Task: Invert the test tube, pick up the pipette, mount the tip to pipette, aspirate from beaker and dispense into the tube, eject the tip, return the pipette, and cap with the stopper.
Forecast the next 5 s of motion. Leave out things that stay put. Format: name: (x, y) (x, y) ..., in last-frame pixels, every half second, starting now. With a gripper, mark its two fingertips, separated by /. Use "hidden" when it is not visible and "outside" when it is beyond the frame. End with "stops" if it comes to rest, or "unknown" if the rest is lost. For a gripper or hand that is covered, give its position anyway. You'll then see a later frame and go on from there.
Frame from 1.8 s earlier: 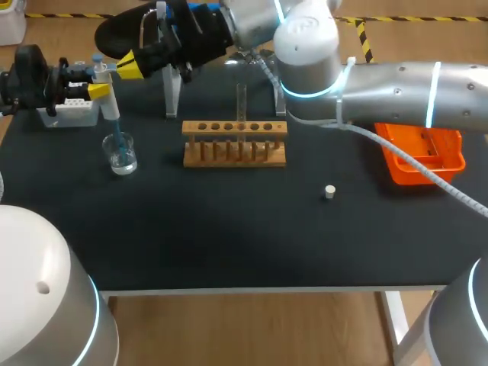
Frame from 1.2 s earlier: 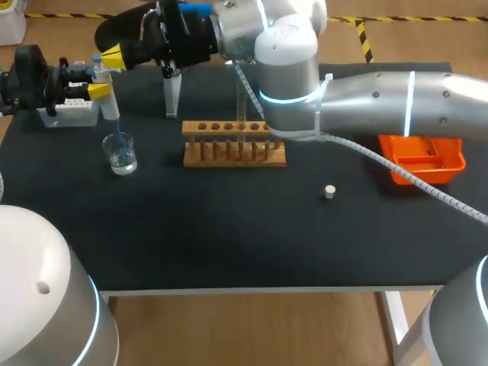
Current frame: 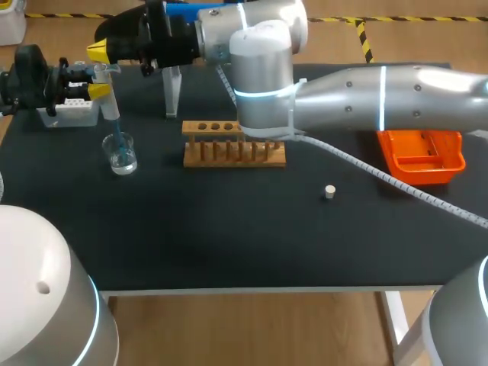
robot's right gripper: (86, 54)/(86, 54) (84, 54)/(84, 54) (85, 59)/(85, 59) (87, 66)/(87, 66) (84, 55)/(84, 55) (90, 46)/(90, 39) (146, 52)/(143, 21) (215, 70)/(210, 38) (257, 91)/(248, 60) (258, 109)/(250, 80) (250, 121)/(246, 94)

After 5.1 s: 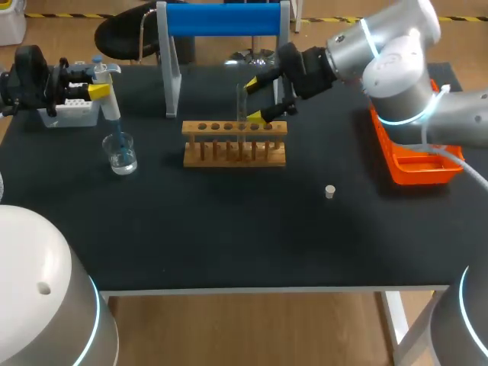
white pipette with blue tip: (108, 101) (108, 101) (108, 101) (108, 101) (108, 101) (108, 101) (108, 101) (108, 99) (107, 92) (105, 86) (106, 65)
robot's left gripper: (110, 78)/(109, 85) (110, 78)/(109, 85) (110, 78)/(109, 85) (110, 78)/(109, 85) (110, 78)/(109, 85) (110, 78)/(109, 85) (110, 78)/(109, 85) (110, 78)/(109, 86) (109, 75)/(108, 82) (108, 64)/(107, 72) (110, 39)/(109, 47)
robot's right gripper: (246, 120)/(243, 94) (237, 125)/(237, 99) (234, 126)/(234, 99) (232, 124)/(232, 96) stops

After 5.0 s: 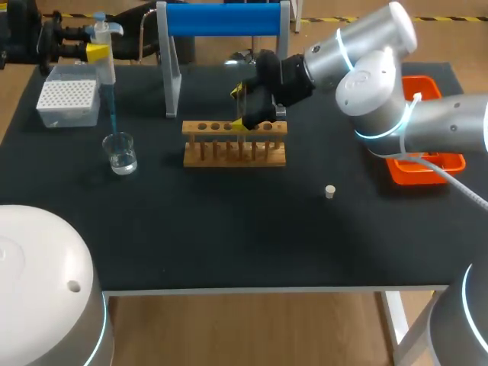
white pipette with blue tip: (106, 65) (153, 37) (173, 32) (193, 26) (213, 20) (231, 16) (240, 17) (242, 20) (242, 22) (242, 25) (242, 27)
robot's left gripper: (110, 39)/(109, 47) outside/(161, 8) outside/(183, 2) outside outside outside outside outside outside outside outside

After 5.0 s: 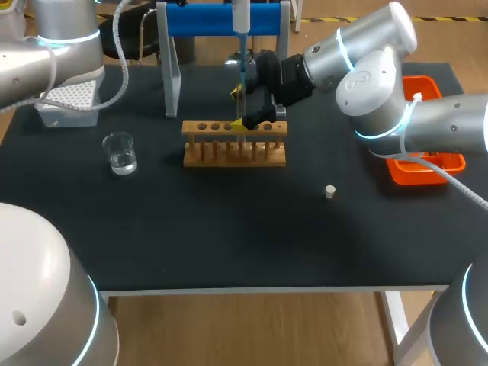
white pipette with blue tip: (242, 27) (241, 29) (237, 28) (241, 28) (243, 30) (242, 32) (242, 34) (244, 38) (244, 41) stops
robot's left gripper: outside outside outside outside outside outside outside outside/(251, 7) (255, 4)/(251, 11) (255, 8)/(251, 15) (255, 12)/(251, 19)

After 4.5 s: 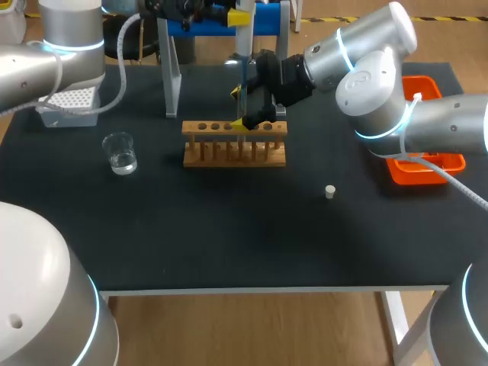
robot's right gripper: (230, 127)/(230, 99) (230, 127)/(230, 99) (230, 127)/(230, 99) (232, 124)/(233, 97) (257, 114)/(259, 86) (278, 82)/(282, 52) (294, 35)/(298, 2) outside outside outside outside

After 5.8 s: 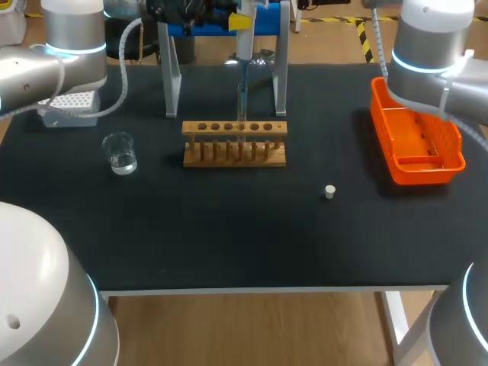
robot's right gripper: outside outside outside outside outside outside (300, 50)/(304, 18) (270, 91)/(271, 62) (250, 106)/(250, 78) (235, 114)/(235, 85) (228, 121)/(228, 93)

